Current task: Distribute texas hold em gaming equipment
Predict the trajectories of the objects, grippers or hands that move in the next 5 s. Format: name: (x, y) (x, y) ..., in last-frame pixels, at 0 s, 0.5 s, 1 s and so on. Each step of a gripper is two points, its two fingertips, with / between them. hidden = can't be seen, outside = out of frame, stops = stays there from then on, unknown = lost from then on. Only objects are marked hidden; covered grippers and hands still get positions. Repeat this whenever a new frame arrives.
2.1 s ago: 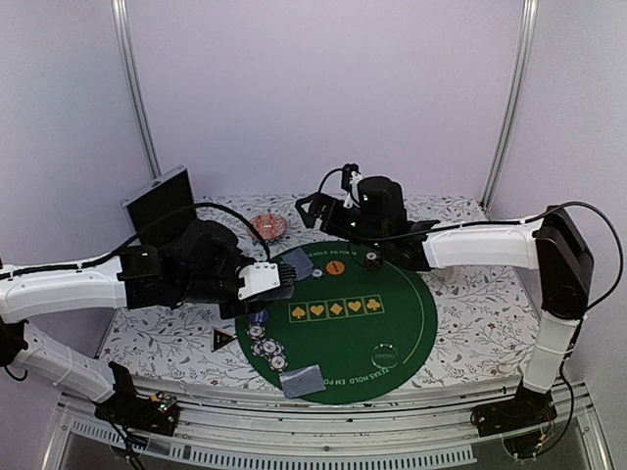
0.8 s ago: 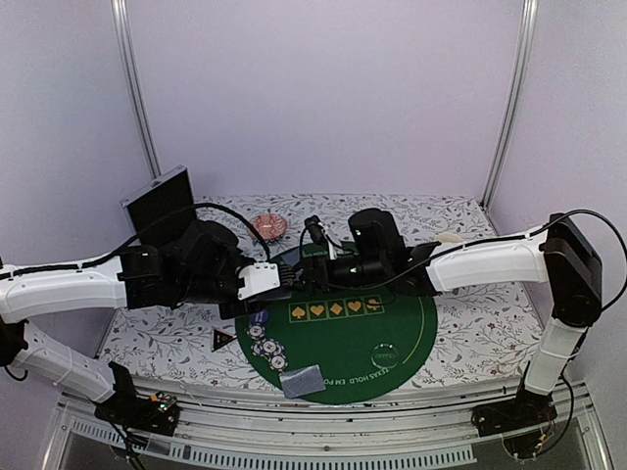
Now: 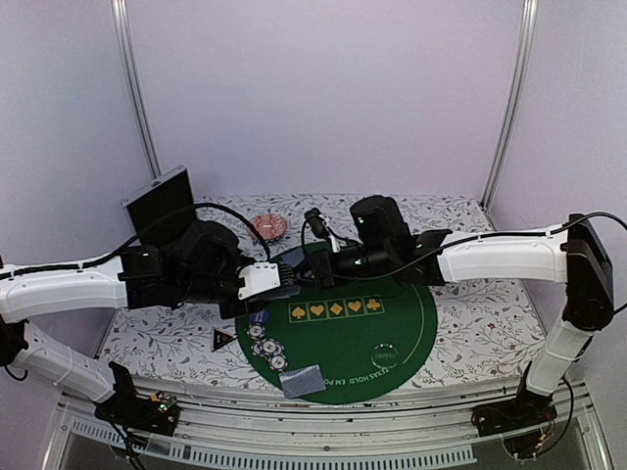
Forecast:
blue-backed playing card: (279, 289) (286, 288) (289, 287) (299, 290) (317, 298) (324, 314) (314, 344) (303, 374) (305, 379) stops
robot's right gripper: (290, 276)/(299, 275) (296, 273)/(299, 273) (297, 272)/(302, 271) (306, 266)/(307, 266) (325, 246)/(325, 246) (324, 316)/(324, 316) (311, 353)/(311, 353) (313, 362)/(314, 362) (314, 364)/(321, 366) (319, 365)/(333, 369) (305, 268)/(332, 271)

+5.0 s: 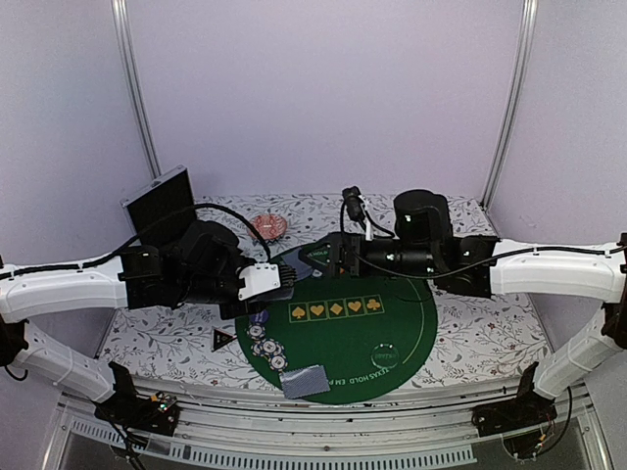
two of clubs card: (273, 291) (273, 291) (273, 291) (273, 293) (274, 294) (275, 294) (274, 294) (280, 293) (286, 291) (296, 286) (313, 260)
robot's right gripper: (299, 257)/(326, 259) (295, 274)/(317, 276) (284, 281)/(304, 282) (282, 278)/(301, 278) (291, 278)/(300, 277) (294, 279)/(304, 278) (281, 284)/(294, 282) (289, 282)/(301, 280) (296, 281)/(301, 280) (304, 275)/(305, 275) (321, 251)/(322, 251)

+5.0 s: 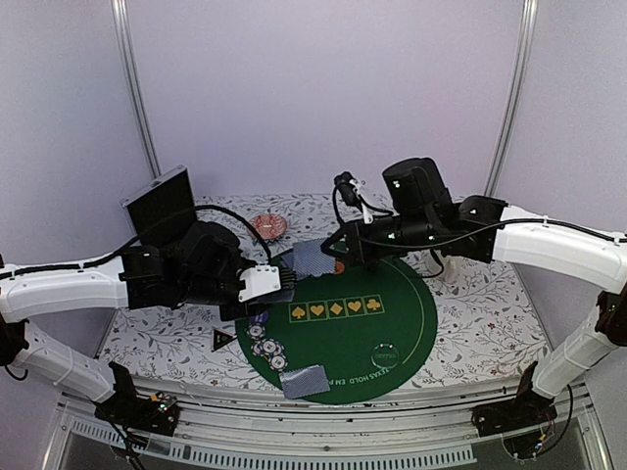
deck of blue-backed cards: (272, 296) (263, 288) (248, 275) (240, 280) (238, 297) stops
two of clubs card: (315, 258) hidden hidden hidden hidden hidden hidden hidden hidden hidden (300, 310)
blue-backed playing card: (273, 294) (264, 286) (249, 273) (248, 266) (256, 263) (267, 267) (274, 270) (278, 273) stops
robot's left gripper: (267, 280)/(270, 305) (255, 270)/(261, 294) (235, 258)/(243, 280) (230, 256)/(239, 278) (236, 255)/(243, 273) (248, 282)/(248, 282) (223, 259)/(223, 259) (221, 250)/(221, 251) (223, 252)/(223, 252) (224, 252)/(224, 253) (230, 254)/(230, 254)
robot's right gripper: (324, 247)/(325, 247) (349, 233)/(350, 233) (307, 277)/(307, 276) (300, 282)/(300, 281) (305, 281)/(305, 280) (309, 280)/(309, 280) (315, 279)/(316, 278) (303, 311)/(303, 310) (295, 320)/(295, 319) (296, 324)/(297, 313) (274, 296)/(286, 269)

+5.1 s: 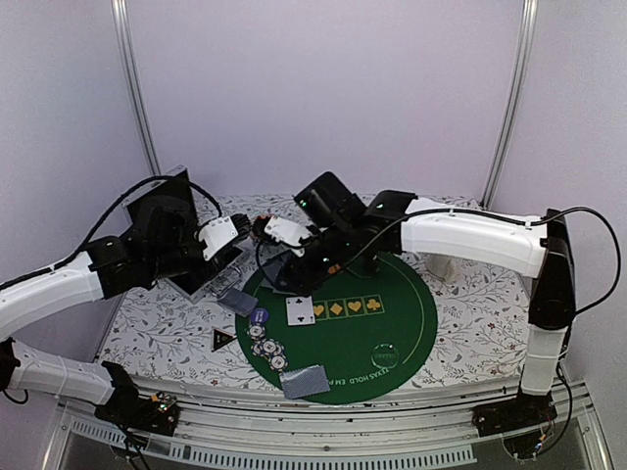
blue-backed playing card: (278, 273) (275, 256) (271, 235) (274, 226) (310, 223) (351, 221) (353, 234) (313, 260) (261, 266) (238, 290) (235, 291)
robot's left gripper: (231, 249)/(231, 249) (254, 254)/(254, 254) (268, 237)/(268, 238) (268, 238)/(268, 238) (276, 231)/(284, 280) (251, 233)/(271, 245) (257, 266)/(283, 274) (260, 272)/(280, 275) (227, 225)/(250, 226) (213, 230)/(237, 230) (212, 228)/(236, 228)
robot's right gripper: (278, 285)/(292, 258) (303, 217)/(320, 225) (282, 223)/(294, 236) (277, 225)/(278, 227) (320, 222)/(321, 223) (366, 217)/(366, 217) (364, 231)/(365, 231) (320, 257)/(320, 258) (270, 264)/(270, 264) (248, 292)/(249, 293) (237, 290)/(249, 299)

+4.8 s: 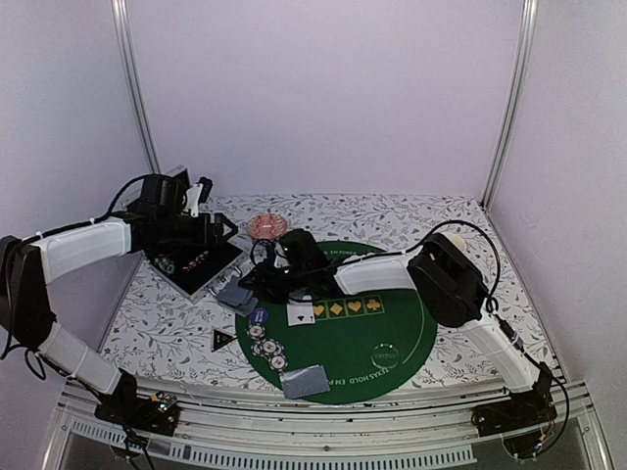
robot's left gripper: (212, 230)/(236, 230) (212, 228)/(235, 228) (222, 239)/(242, 238) (245, 258)/(264, 256) (244, 246)/(263, 245) (246, 255)/(265, 255) (250, 268)/(267, 267) (255, 270)/(271, 269) (260, 275)/(274, 275) (258, 274)/(272, 274) (254, 259)/(268, 259)
robot's right gripper: (239, 285)/(248, 293) (237, 287)/(256, 295) (271, 261)/(292, 268) (298, 260)/(314, 272) (300, 258)/(318, 268) (304, 278)/(321, 283) (299, 286)/(312, 290) (294, 283)/(303, 286) (292, 283)/(297, 285) (293, 280)/(303, 281) (281, 256)/(295, 249)

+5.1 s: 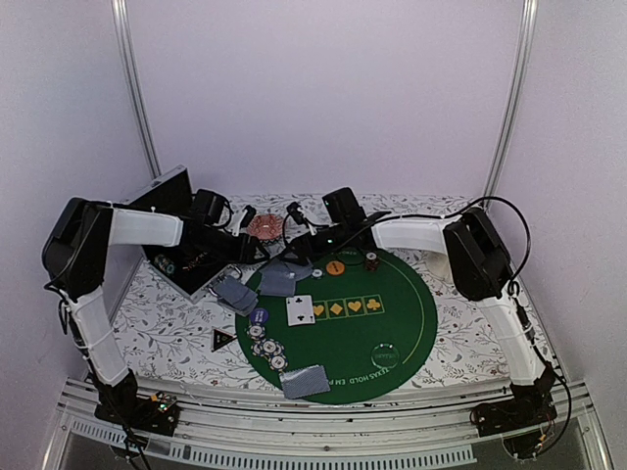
blue-backed playing card: (278, 285) (278, 285) (277, 286) (276, 291) (275, 291) (267, 281) (250, 260) (240, 281) (237, 285) (238, 291) (238, 292)
robot's left gripper: (253, 257)/(268, 257) (251, 256)/(265, 256) (250, 255)/(264, 256) (249, 255)/(263, 255) (248, 255)/(263, 255) (242, 239)/(257, 238) (213, 191)/(231, 193) (206, 207)/(225, 209) (205, 208)/(224, 211) (205, 211)/(224, 217) (209, 217)/(231, 239)
robot's right gripper: (281, 258)/(295, 251) (283, 273)/(293, 267) (283, 279)/(289, 274) (278, 285)/(282, 280) (277, 285)/(279, 283) (279, 277)/(280, 277) (267, 250)/(267, 250) (246, 289)/(247, 289) (243, 284)/(245, 284) (241, 287)/(251, 287) (234, 259)/(250, 256)

